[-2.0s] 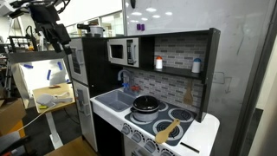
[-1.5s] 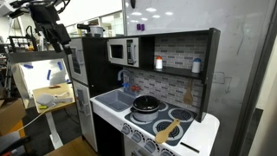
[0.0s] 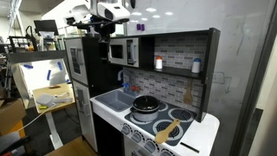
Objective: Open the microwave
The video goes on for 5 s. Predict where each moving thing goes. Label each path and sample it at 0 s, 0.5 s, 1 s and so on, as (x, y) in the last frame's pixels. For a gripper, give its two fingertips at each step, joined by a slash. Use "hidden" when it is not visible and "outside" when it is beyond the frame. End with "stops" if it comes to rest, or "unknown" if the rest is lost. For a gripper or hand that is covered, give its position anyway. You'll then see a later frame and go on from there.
gripper: (106, 64)/(107, 53) (110, 63)/(118, 49) (120, 62)/(133, 49) (128, 63)/(143, 52) (128, 61)/(143, 50) (128, 61)/(143, 50) (128, 61)/(143, 50) (130, 62)/(145, 51) (125, 61)/(141, 51) (122, 58)/(139, 50) (121, 57)/(138, 50)

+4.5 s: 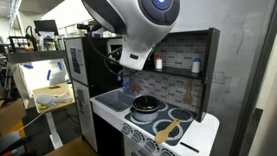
gripper: (122, 58)/(139, 49) (121, 57)/(138, 50) (118, 56)/(135, 50) (117, 58)/(133, 52) (117, 57)/(133, 51) (118, 55)/(134, 49) (117, 56)/(132, 51) (116, 56)/(132, 51) (113, 59)/(128, 54) (108, 62)/(125, 59) (106, 65)/(124, 62)

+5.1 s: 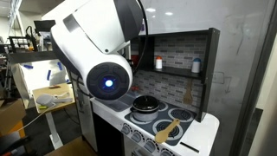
gripper: (106, 66)/(125, 63) (113, 65)/(133, 61) (119, 57)/(138, 51) (120, 56)/(137, 50) (115, 55)/(133, 50) (111, 54)/(128, 50) (108, 53)/(125, 49) (105, 53)/(121, 50) (101, 57)/(118, 54) (95, 58)/(112, 55) (88, 57)/(107, 54)

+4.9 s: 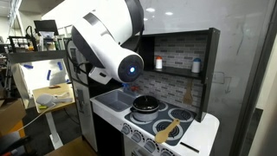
gripper: (89, 57)/(108, 54) (84, 57)/(103, 54) (84, 57)/(103, 53) (84, 57)/(103, 53) (83, 57)/(102, 53) (76, 57)/(95, 54) (64, 60)/(84, 57) (56, 57)/(77, 54) (51, 56)/(72, 53) (52, 57)/(72, 54) (62, 70)/(81, 65)

